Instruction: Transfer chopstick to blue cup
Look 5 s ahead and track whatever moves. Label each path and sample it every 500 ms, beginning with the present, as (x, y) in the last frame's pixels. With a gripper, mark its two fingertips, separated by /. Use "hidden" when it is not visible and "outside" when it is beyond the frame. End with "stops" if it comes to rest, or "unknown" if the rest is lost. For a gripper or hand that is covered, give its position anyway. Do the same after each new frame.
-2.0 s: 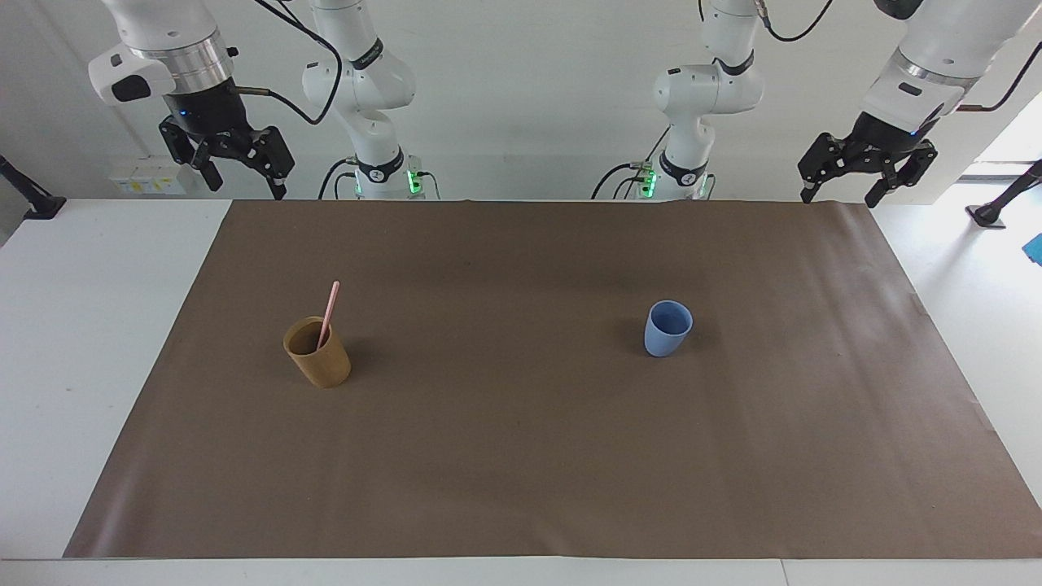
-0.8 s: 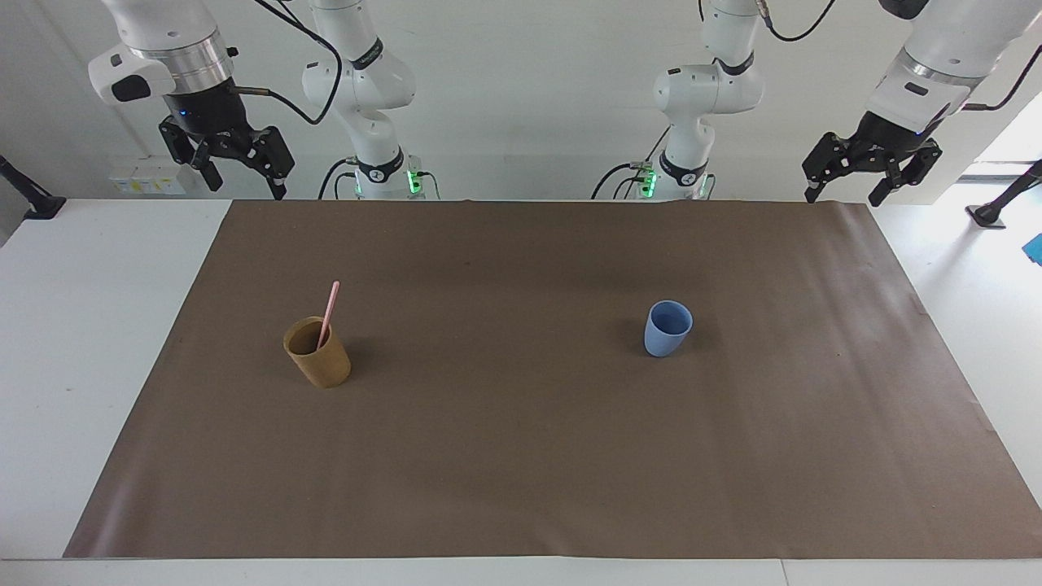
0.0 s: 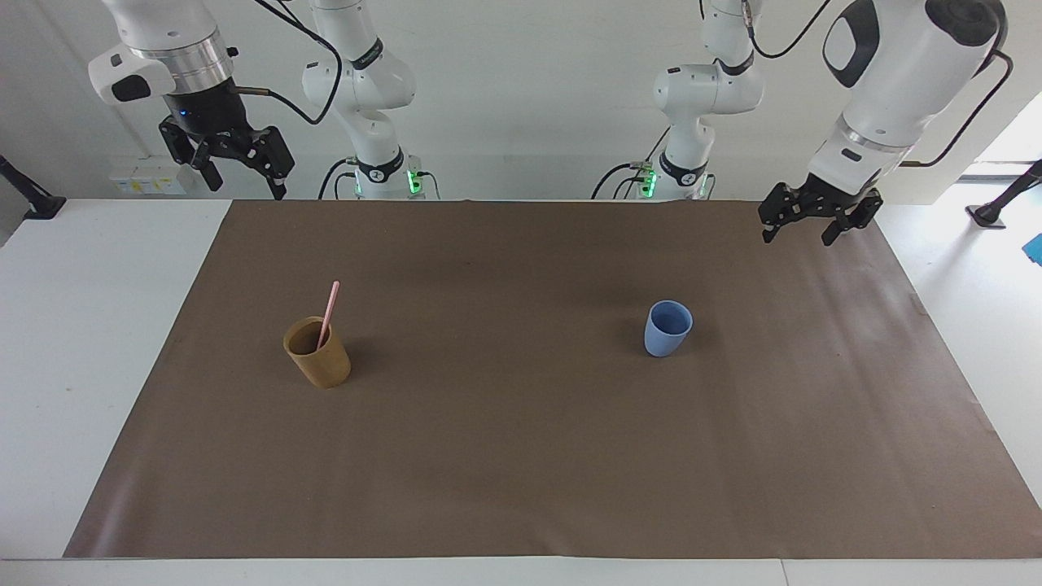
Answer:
blue cup: (668, 329) (668, 329) (668, 329) (667, 329) (664, 328) (631, 313) (552, 305) (511, 309) (502, 313) stops
robot's left gripper: (739, 258)/(792, 259) (703, 289)/(752, 290) (675, 321)/(721, 324) (674, 335)/(713, 337) (684, 328)/(686, 328) (645, 310)/(647, 310) (568, 305)/(570, 305) (523, 309)/(525, 309) (515, 312)/(524, 312) (504, 309)/(547, 308) (581, 309)/(630, 305)

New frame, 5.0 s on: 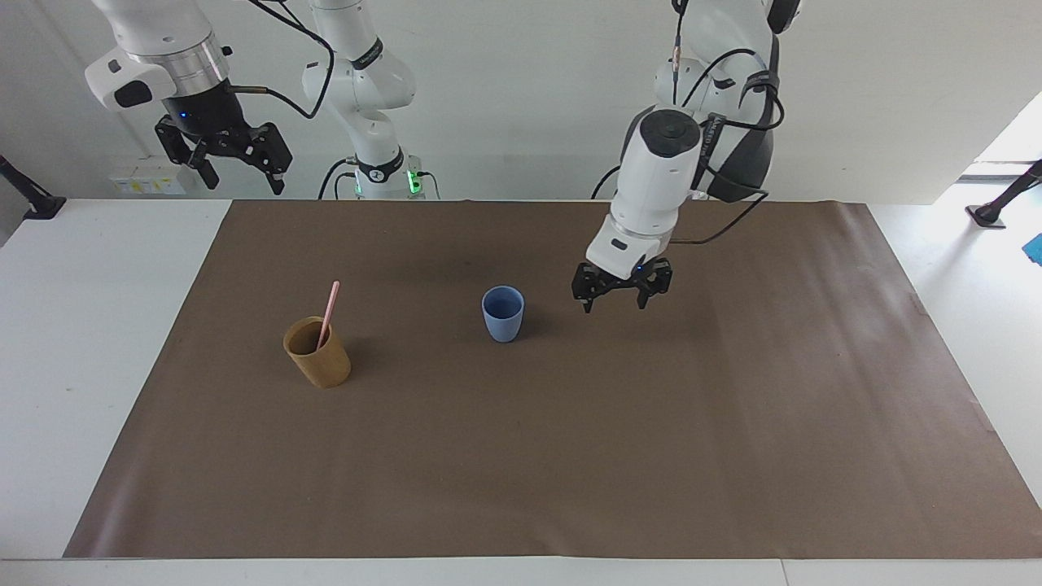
robot's left gripper: (588, 309)/(637, 306) (710, 286)/(762, 286) (779, 241)/(833, 246) (822, 200)/(880, 206) (814, 186)/(873, 189) (807, 183)/(864, 186) stops
robot's right gripper: (217, 184)/(278, 190) (217, 184)/(278, 190) (217, 184)/(278, 190) (218, 184)/(279, 190) (218, 184)/(280, 189) (237, 232)/(297, 236) (293, 292)/(342, 303) (313, 289)/(347, 303) (325, 291)/(337, 297) (328, 293)/(331, 295) (324, 265)/(327, 267)

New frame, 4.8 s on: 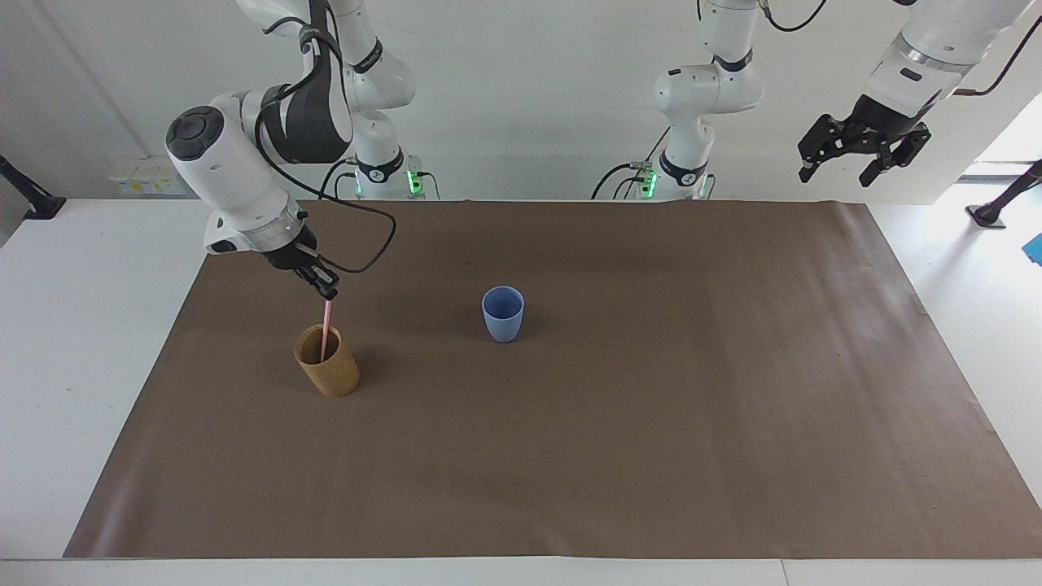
pink chopstick: (324, 337) (324, 307) (334, 270) (444, 263) (499, 262) (504, 263) (496, 280) (496, 287) (500, 286) stops
robot's right gripper: (321, 284)/(325, 287) (318, 237)/(321, 239) (346, 200)/(348, 202) (452, 204)/(454, 207) (521, 210)/(523, 213) (507, 213)/(510, 215) (487, 235)/(490, 236) (492, 240)/(496, 241) (491, 237)/(505, 242) (460, 234)/(501, 243) (362, 222)/(415, 228)

